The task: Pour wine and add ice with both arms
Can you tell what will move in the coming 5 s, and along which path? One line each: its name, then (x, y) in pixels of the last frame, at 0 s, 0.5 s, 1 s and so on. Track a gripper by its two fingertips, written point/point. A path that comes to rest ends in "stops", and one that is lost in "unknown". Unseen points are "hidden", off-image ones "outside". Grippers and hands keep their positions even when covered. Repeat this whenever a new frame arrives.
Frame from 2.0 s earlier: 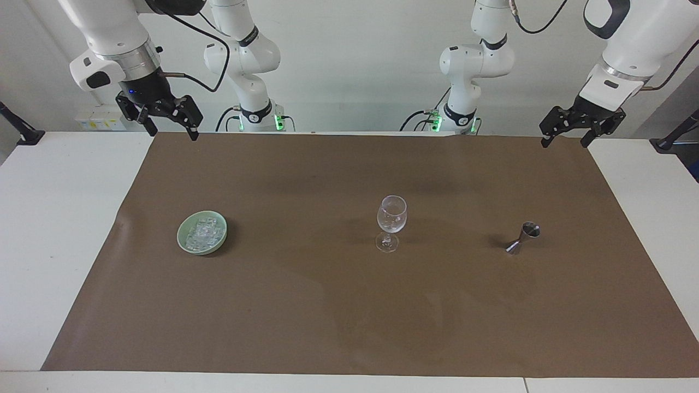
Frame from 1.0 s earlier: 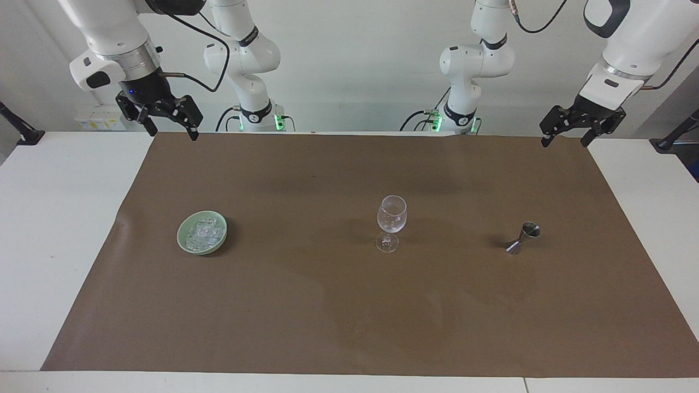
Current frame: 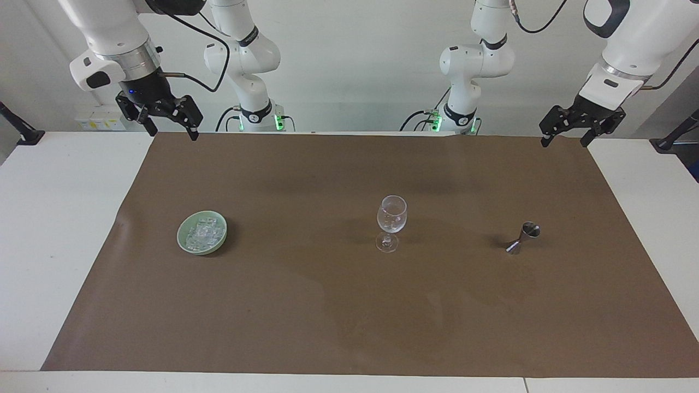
robot's left gripper: (547, 144)/(583, 144) (546, 144)/(583, 144) (543, 144)/(579, 144) (543, 144)/(579, 144) (542, 143)/(579, 143) (539, 147)/(574, 148) (556, 162)/(582, 164) (555, 175)/(567, 169) (550, 174)/(554, 160) (561, 175)/(564, 159) (576, 179)/(573, 162)

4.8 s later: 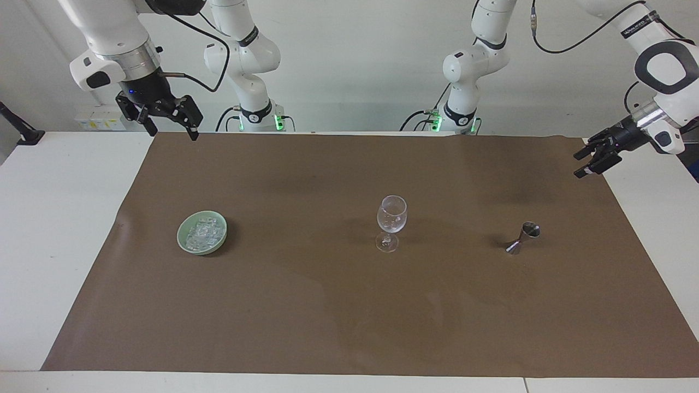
robot's left gripper: (578, 175)/(577, 159) (570, 192)/(564, 173) (578, 212)/(566, 190) (564, 213)/(554, 192) (556, 213)/(546, 192) (555, 230)/(541, 206) (549, 243)/(536, 220) (554, 256)/(537, 229) (543, 260)/(527, 234) (537, 258)/(522, 233) (534, 259)/(519, 233)

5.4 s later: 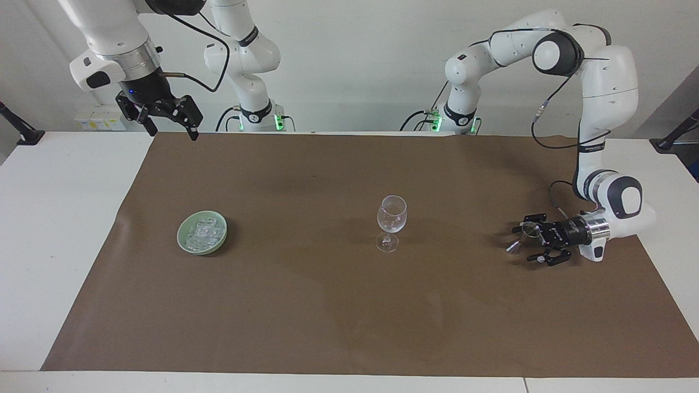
metal jigger: (522, 238) (522, 239) (523, 241) (520, 239) (515, 236) (509, 231) (495, 218) (472, 209) (449, 209) (436, 209) (434, 208)
robot's left gripper: (529, 259)/(515, 233) (520, 252)/(514, 241) (520, 249)/(516, 243) (517, 247)/(513, 241) (511, 243)/(509, 237) (501, 236)/(499, 230) (488, 222)/(486, 216) (467, 216)/(466, 209) (442, 214)/(440, 208) (426, 216)/(425, 208) (432, 217)/(431, 210)

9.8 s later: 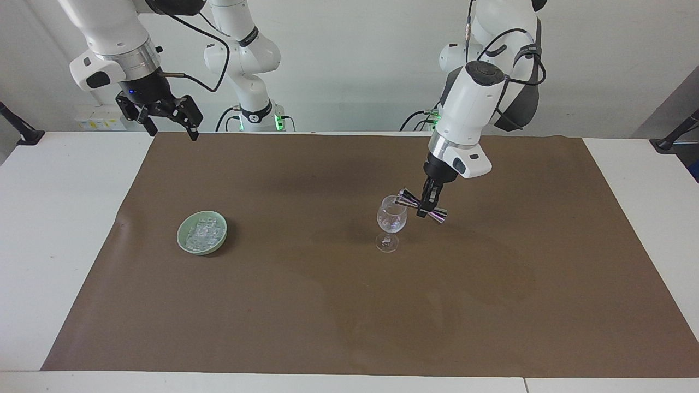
metal jigger: (422, 206) (425, 207) (430, 208) (425, 203) (425, 203) (422, 202) (420, 203) (423, 206) (452, 212) (479, 210) (515, 206)
robot's left gripper: (421, 215)/(422, 210) (425, 217)/(426, 212) (429, 216)/(431, 211) (424, 212)/(427, 208) (428, 213)/(431, 208) (423, 211)/(427, 207) (422, 214)/(424, 210) (421, 215)/(421, 210) (451, 221)/(451, 216) (490, 215)/(491, 210) (511, 214)/(511, 210)
robot's right gripper: (156, 134)/(194, 138) (156, 134)/(194, 138) (156, 134)/(194, 138) (156, 134)/(194, 138) (156, 134)/(194, 138) (156, 134)/(194, 138) (156, 134)/(194, 138) (156, 134)/(194, 138) (155, 134)/(193, 138) (153, 134)/(191, 138) (154, 151)/(193, 153)

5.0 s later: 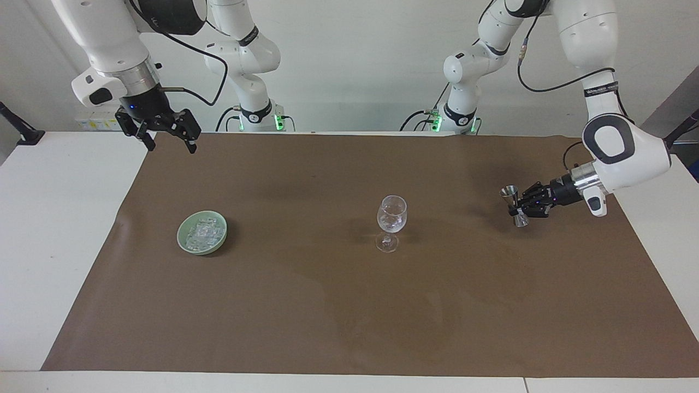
clear ice cube: (202, 233) (202, 233) (202, 233) (202, 233) (202, 233) (202, 233) (202, 233) (197, 230) (188, 217) (237, 200) (298, 193)
robot's left gripper: (511, 214)/(511, 210) (513, 211)/(512, 206) (510, 217)/(507, 211) (513, 219)/(510, 213) (511, 225)/(508, 219) (513, 228)/(508, 218) (527, 235)/(514, 210) (544, 225)/(537, 202) (563, 216)/(569, 199) (562, 207)/(587, 197) (536, 175)/(570, 170)
robot's right gripper: (154, 149)/(192, 151) (167, 183)/(204, 182) (176, 211)/(210, 209) (182, 229)/(213, 226) (189, 234)/(212, 232) (194, 234)/(212, 233) (199, 235)/(207, 234) (190, 230)/(198, 230) (184, 218)/(192, 218) (233, 201)/(242, 202) (301, 197)/(309, 197)

